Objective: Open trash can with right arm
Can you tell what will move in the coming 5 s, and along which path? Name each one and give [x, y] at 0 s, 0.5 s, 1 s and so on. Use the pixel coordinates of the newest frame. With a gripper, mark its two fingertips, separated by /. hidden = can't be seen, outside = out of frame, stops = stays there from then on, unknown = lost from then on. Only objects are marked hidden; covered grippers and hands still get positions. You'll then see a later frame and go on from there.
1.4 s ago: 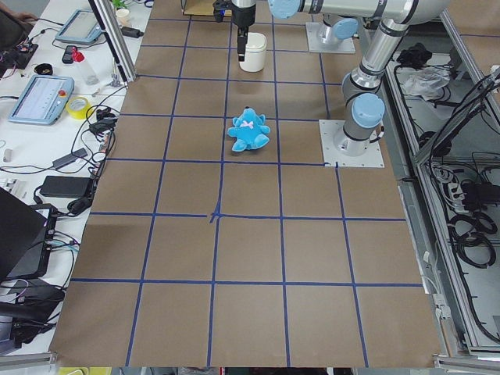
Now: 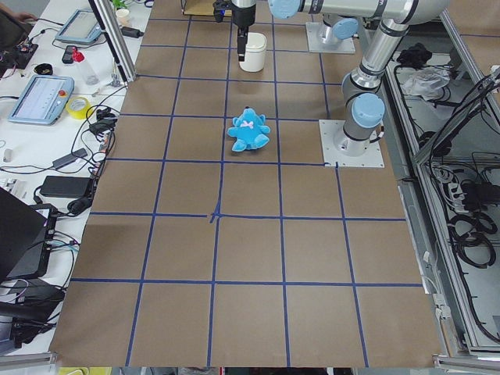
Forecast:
right gripper: outside outside outside outside outside outside [252, 20]/[252, 19] [252, 28]/[252, 26] [252, 34]/[252, 32] stops

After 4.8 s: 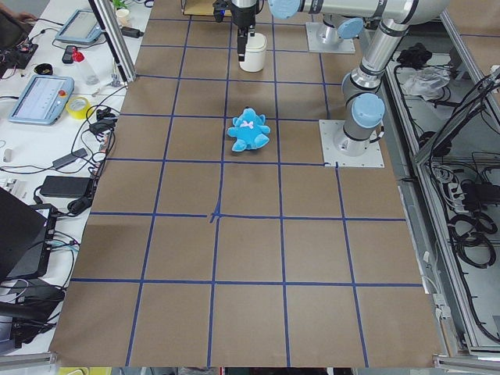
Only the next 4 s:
right gripper: [252, 37]/[252, 35] [252, 37]/[252, 35] [251, 37]/[251, 35] [251, 35]/[251, 34] [250, 28]/[250, 26] [249, 20]/[249, 19] [247, 12]/[247, 11] outside outside

